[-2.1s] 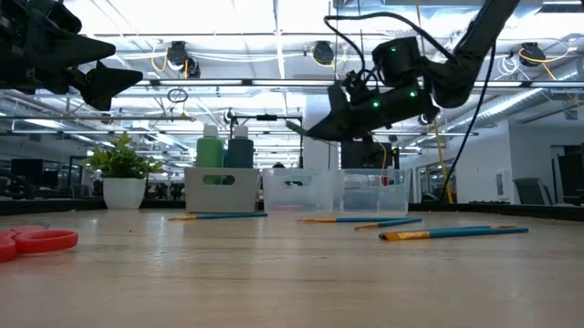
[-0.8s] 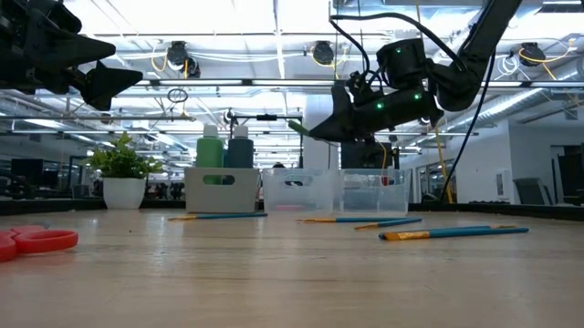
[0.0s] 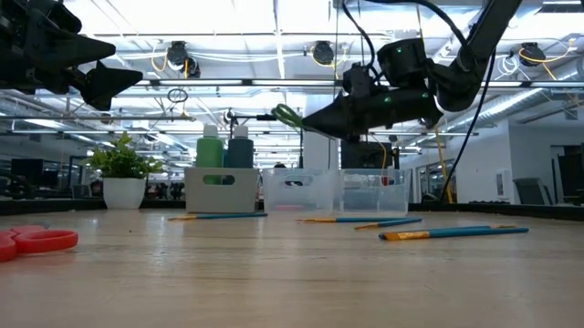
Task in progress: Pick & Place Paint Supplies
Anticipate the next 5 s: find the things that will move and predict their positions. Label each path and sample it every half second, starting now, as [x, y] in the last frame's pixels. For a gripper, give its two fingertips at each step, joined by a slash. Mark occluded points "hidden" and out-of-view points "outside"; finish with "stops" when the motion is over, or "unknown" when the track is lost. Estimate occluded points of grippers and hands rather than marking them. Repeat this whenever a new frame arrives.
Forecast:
green scissors: [303, 123] [313, 85] [301, 78] [293, 110] [301, 143] [300, 166] [300, 186] [299, 206] stops
robot's left gripper: [142, 76]/[113, 51] [142, 76]/[113, 51] [142, 76]/[113, 51] [142, 76]/[113, 51] [142, 76]/[113, 51] [142, 76]/[113, 51] [142, 76]/[113, 51] [142, 76]/[113, 51] [142, 76]/[113, 51] [142, 75]/[113, 51] [137, 58]/[102, 18]
robot's right gripper: [310, 121]/[310, 124] [320, 87]/[317, 91] [319, 47]/[315, 52] [301, 113]/[302, 115] [303, 140]/[306, 141] [308, 154]/[312, 155] [307, 155]/[313, 157] [307, 155]/[313, 157] [286, 90]/[289, 95] [286, 3]/[281, 28] outside/[283, 26]

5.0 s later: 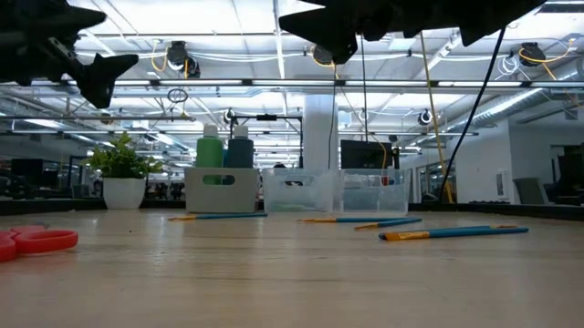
blue scissors: hidden hidden hidden hidden hidden hidden hidden [47, 94] [147, 13] [239, 25] [253, 55]
robot's left gripper: [137, 58]/[102, 18] [121, 82]/[74, 25] outside outside outside outside outside [10, 106]/outside outside [235, 38]/[239, 39] [248, 56]/[252, 61]
robot's right gripper: outside/[283, 26] [288, 4]/[283, 31] [287, 11]/[283, 35] [287, 10]/[283, 35] [287, 10]/[283, 35] [287, 10]/[283, 36] [287, 10]/[283, 36] [287, 10]/[283, 36] [286, 8]/[283, 34] [286, 43]/[286, 62] [282, 52]/[288, 68]

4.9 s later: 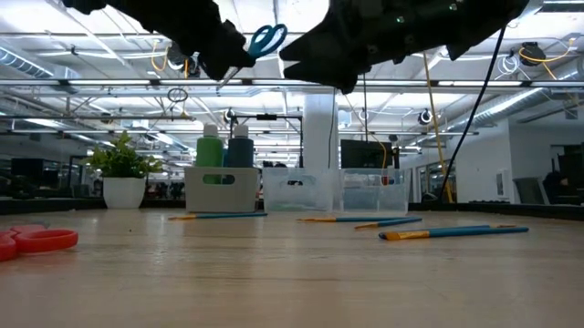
blue scissors: [253, 55] [257, 51] [261, 47] [263, 46] [266, 45] [268, 45] [271, 46] [281, 49] [298, 64] [303, 79] [309, 97]
robot's left gripper: [247, 56]/[251, 60] [251, 53]/[255, 57] [259, 50]/[264, 53] [263, 46]/[267, 50] [262, 47]/[267, 50] [269, 45]/[281, 46] [274, 62]/[288, 52] [261, 34]/[267, 13] [217, 28]/[217, 13] [203, 40]/[200, 21] [199, 54]/[197, 35]
robot's right gripper: [284, 58]/[289, 74] [283, 46]/[293, 61] [281, 30]/[291, 49] [276, 29]/[284, 46] [279, 36]/[281, 40] [279, 36]/[279, 38] [279, 42]/[280, 44] [288, 38]/[288, 39] [302, 52]/[303, 53] [307, 66]/[308, 66] [315, 95]/[316, 95]

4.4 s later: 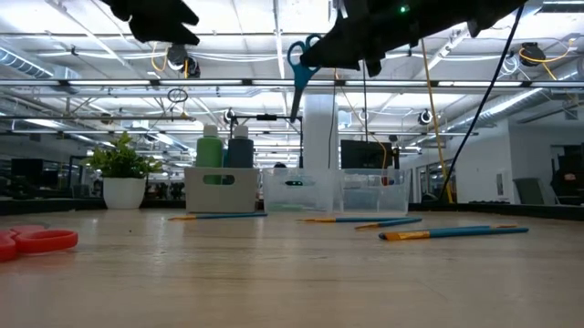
blue scissors: [302, 75] [308, 94] [314, 113] [311, 130] [307, 149] [307, 161] [307, 171] [307, 172] [308, 181] [308, 190] [308, 195]
robot's right gripper: [306, 62]/[307, 63] [315, 90]/[316, 91] [316, 91]/[316, 91] [320, 118]/[320, 118] [310, 142]/[311, 143] [315, 151]/[316, 151] [313, 162]/[314, 162] [314, 162]/[314, 162] [314, 163]/[315, 163] [314, 164]/[316, 164] [311, 160]/[316, 162]

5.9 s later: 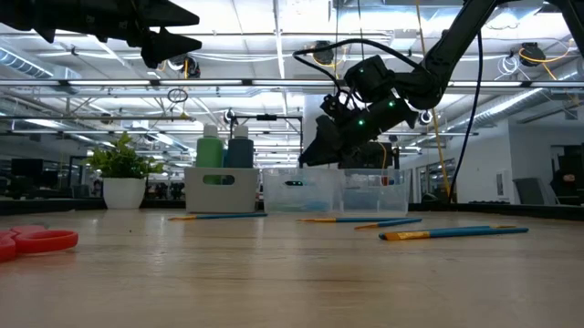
red scissors: [20, 242] [20, 242] [20, 242] [20, 242] [32, 241] [43, 240] [109, 223] [191, 184] [241, 105] [255, 41] [275, 30]
robot's left gripper: [202, 44]/[199, 21] [202, 44]/[199, 21] [202, 45]/[199, 19] [205, 66]/[173, 27] [116, 198]/[9, 177] [96, 238]/[14, 251] [101, 232]/[88, 234] [138, 222]/[138, 222] [209, 126]/[209, 126] [243, 78]/[243, 78] [263, 57]/[263, 56]
robot's right gripper: [308, 157]/[316, 160] [294, 140]/[302, 144] [285, 106]/[283, 118] [285, 106]/[282, 117] [285, 106]/[282, 117] [285, 106]/[282, 117] [285, 106]/[282, 117] [285, 106]/[282, 117] [291, 91]/[289, 103] [332, 97]/[335, 104] [330, 78]/[332, 87]

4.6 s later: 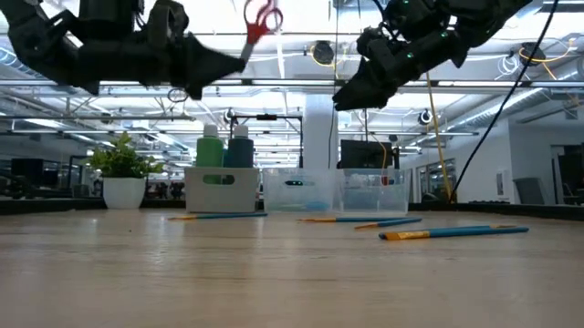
red scissors: [256, 31] [279, 29] [294, 29] [296, 34] [298, 41] [297, 41] [297, 42] [297, 42] [297, 44] [304, 42] [308, 68]
robot's left gripper: [244, 62]/[244, 62] [271, 59]/[271, 59] [286, 60]/[286, 60] [286, 65]/[286, 65] [285, 75]/[285, 75] [285, 74]/[285, 74] [285, 75]/[285, 74] [285, 75]/[285, 75] [282, 82]/[286, 75] [281, 78]/[286, 64] [250, 78]/[256, 66]
robot's right gripper: [336, 97]/[339, 104] [328, 72]/[329, 81] [314, 41]/[314, 53] [300, 28]/[300, 42] [300, 23]/[300, 38] [300, 26]/[300, 35] [300, 34]/[300, 36] [300, 35]/[300, 36] [300, 36]/[300, 37] [306, 36]/[306, 36] [311, 56]/[311, 57]

